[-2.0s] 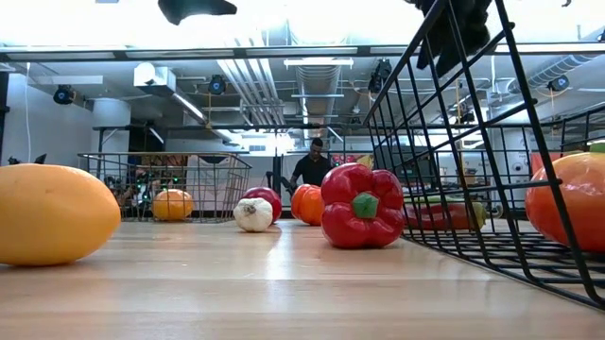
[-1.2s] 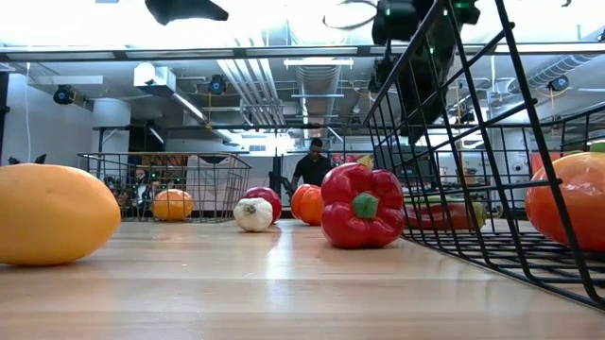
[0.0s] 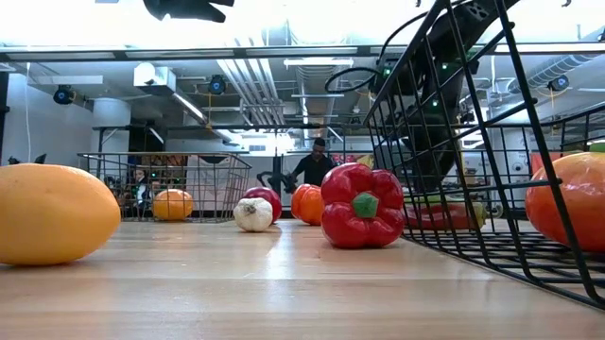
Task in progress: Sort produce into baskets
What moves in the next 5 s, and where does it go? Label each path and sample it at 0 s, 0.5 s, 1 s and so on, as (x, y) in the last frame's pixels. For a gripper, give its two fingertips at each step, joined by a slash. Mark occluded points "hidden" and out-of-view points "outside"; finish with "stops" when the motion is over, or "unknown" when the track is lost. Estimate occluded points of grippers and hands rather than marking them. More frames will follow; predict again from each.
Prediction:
green corn-shaped vegetable: (428, 207) (427, 207) (426, 207) (403, 177) (353, 97) (334, 65) (324, 48) (319, 39) (305, 49) (251, 74) (193, 114)
robot's left gripper: (225, 18)/(232, 4) (223, 20)/(232, 7) (223, 20)/(232, 7) (236, 27)/(235, 13) (284, 35)/(287, 18) (302, 31)/(308, 11) (309, 21)/outside (316, 15)/(320, 1) (310, 22)/(315, 11) (250, 55)/(258, 51) (184, 112)/(193, 115)
robot's right gripper: (417, 193)/(427, 196) (419, 207)/(428, 209) (422, 212)/(427, 212) (408, 182)/(413, 184) (350, 88)/(353, 99) (324, 46)/(325, 59) (319, 38)/(319, 50) (318, 36)/(318, 48) (322, 30)/(323, 52) (325, 23)/(328, 47) (329, 31)/(332, 54)

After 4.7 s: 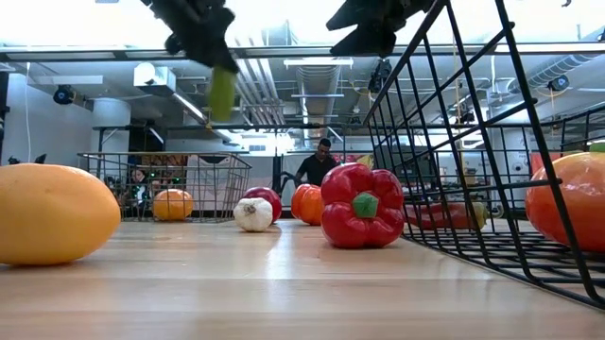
green corn-shaped vegetable: (222, 87) (173, 131) (146, 162) (140, 178) (139, 181) (144, 194) (149, 205) stops
robot's left gripper: (224, 76)/(232, 75) (170, 129)/(180, 131) (158, 151)/(168, 155) (153, 171)/(163, 176) (153, 173)/(162, 179) (152, 172)/(163, 179) (158, 168)/(169, 175) (181, 133)/(193, 137) (208, 95)/(211, 95) (222, 95)/(216, 94) (155, 113)/(129, 96)
robot's right gripper: (327, 29)/(331, 52) (329, 31)/(332, 54) (329, 33)/(333, 56) (329, 34)/(333, 56) (329, 33)/(333, 56) (330, 34)/(334, 58) (332, 37)/(337, 62) (332, 38)/(337, 62) (333, 41)/(338, 65) (335, 42)/(339, 67) (352, 56)/(355, 84)

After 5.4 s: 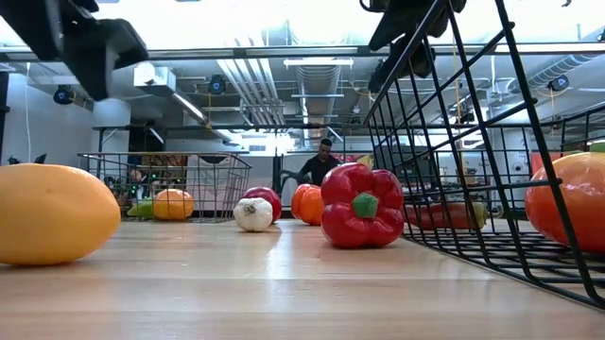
yellow mango: (43, 214) (43, 214) (43, 214) (43, 214) (43, 214) (53, 213) (137, 101) hidden hidden hidden hidden
robot's left gripper: (96, 96)/(49, 60) (24, 126)/outside (52, 114)/outside (70, 161)/outside (82, 187)/outside (63, 234)/outside (134, 172)/(97, 183) outside outside outside outside
robot's right gripper: (371, 50)/(375, 82) (376, 42)/(377, 75) (381, 40)/(380, 74) (385, 36)/(381, 71) (388, 42)/(383, 76) (389, 43)/(384, 78) (387, 30)/(380, 64) outside outside outside outside

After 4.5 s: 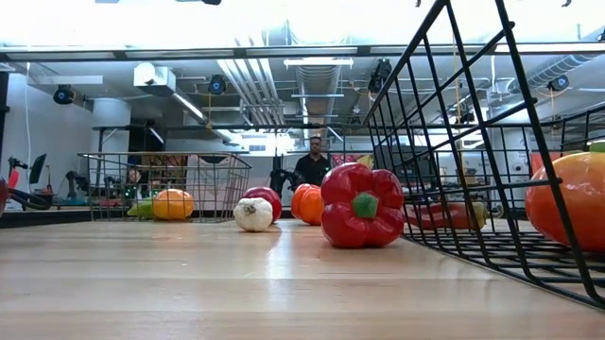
yellow mango: hidden hidden hidden hidden (472, 84) (518, 132) (530, 146) (517, 204) (508, 207) stops
robot's left gripper: outside outside outside (280, 12)/outside (250, 42)/(257, 13) (249, 44)/(255, 17) (249, 44)/(256, 17) (249, 44)/(256, 18) (249, 50)/(257, 25) (259, 124)/(275, 118) (256, 182)/(277, 188)
robot's right gripper: outside outside outside outside (439, 62)/(424, 84) (509, 139)/(488, 147) (520, 155)/(498, 160) (519, 154)/(494, 160) (497, 126)/(475, 138) (461, 88)/(440, 111) (458, 90)/(438, 111)

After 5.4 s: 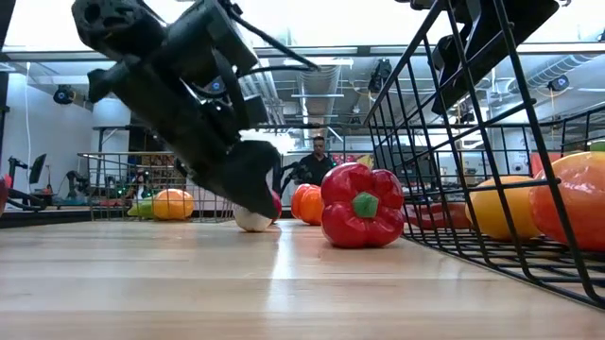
white garlic bulb: (253, 214) (255, 214) (250, 158) (220, 99) (204, 112) (210, 147) (216, 164) (212, 176) (210, 181) (210, 192) (211, 208)
robot's left gripper: (251, 205)/(273, 216) (252, 215)/(265, 222) (258, 175)/(267, 177) (218, 80)/(224, 74) (202, 121)/(209, 116) (211, 147)/(218, 146) (213, 170)/(219, 171) (209, 182)/(216, 183) (205, 185)/(212, 187) (203, 184)/(212, 188) (201, 181)/(211, 184)
robot's right gripper: (458, 90)/(438, 111) (458, 90)/(438, 111) (457, 91)/(438, 112) (447, 92)/(430, 110) (438, 89)/(423, 107) (431, 92)/(419, 107) stops

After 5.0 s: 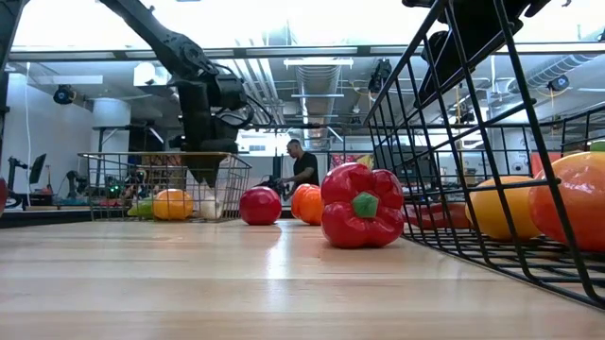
robot's left gripper: (201, 181)/(211, 184) (198, 133)/(205, 133) (161, 82)/(164, 67) (43, 56)/outside outside outside outside outside outside outside outside
robot's right gripper: (428, 94)/(418, 107) (428, 94)/(417, 106) (420, 86)/(410, 101) (417, 83)/(408, 100) (416, 81)/(407, 100) (417, 81)/(407, 100) (417, 81)/(408, 100) (417, 81)/(408, 100) (417, 81)/(408, 100) (399, 65)/(390, 88) outside/(334, 26)

